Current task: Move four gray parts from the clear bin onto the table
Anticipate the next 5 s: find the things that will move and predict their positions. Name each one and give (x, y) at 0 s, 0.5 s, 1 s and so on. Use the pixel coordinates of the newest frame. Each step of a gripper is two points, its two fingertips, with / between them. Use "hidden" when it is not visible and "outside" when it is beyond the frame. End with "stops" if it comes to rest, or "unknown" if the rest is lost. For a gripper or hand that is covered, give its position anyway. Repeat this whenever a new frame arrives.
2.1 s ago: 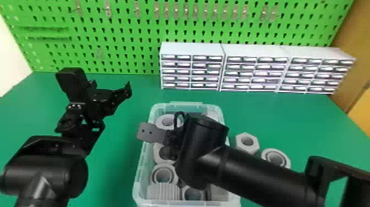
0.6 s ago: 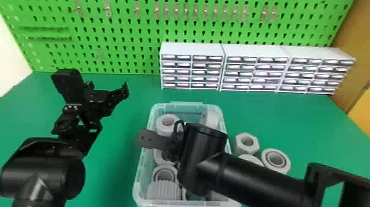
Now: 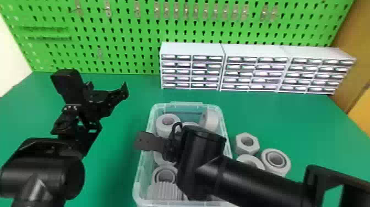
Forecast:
gray smooth ring: (165, 154) (166, 143) (168, 128) (175, 113) (198, 103) (232, 99) (265, 105) (283, 119) (283, 128) (280, 133) (276, 137)
robot's right gripper: (167, 146)/(169, 140) (168, 130)/(170, 124) (175, 112)/(178, 106) (178, 100)/(181, 94) (205, 91)/(210, 86) (242, 93)/(248, 88) (278, 101)/(285, 98) (293, 116)/(300, 114) (292, 129)/(299, 128) (284, 133)/(290, 132) (281, 137)/(287, 136)

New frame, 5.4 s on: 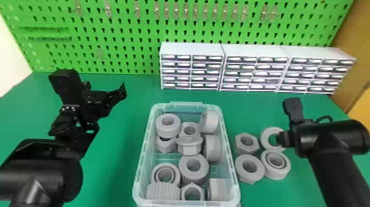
robot's right gripper: (281, 138)/(287, 138) (278, 138)/(289, 136) (277, 137)/(288, 135) (274, 114)/(288, 110) (262, 92)/(279, 87) (251, 87)/(269, 83) (255, 84)/(274, 80) (267, 88)/(288, 86) (265, 94)/(286, 92) (262, 93)/(287, 90) (265, 87)/(290, 84)

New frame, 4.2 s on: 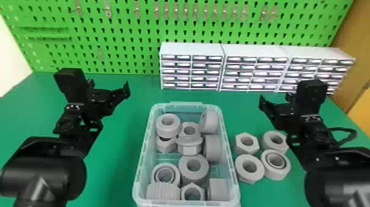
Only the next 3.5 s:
robot's right gripper: (264, 94)/(287, 92) (262, 91)/(287, 88) (269, 86)/(295, 84) (281, 85)/(308, 83) stops

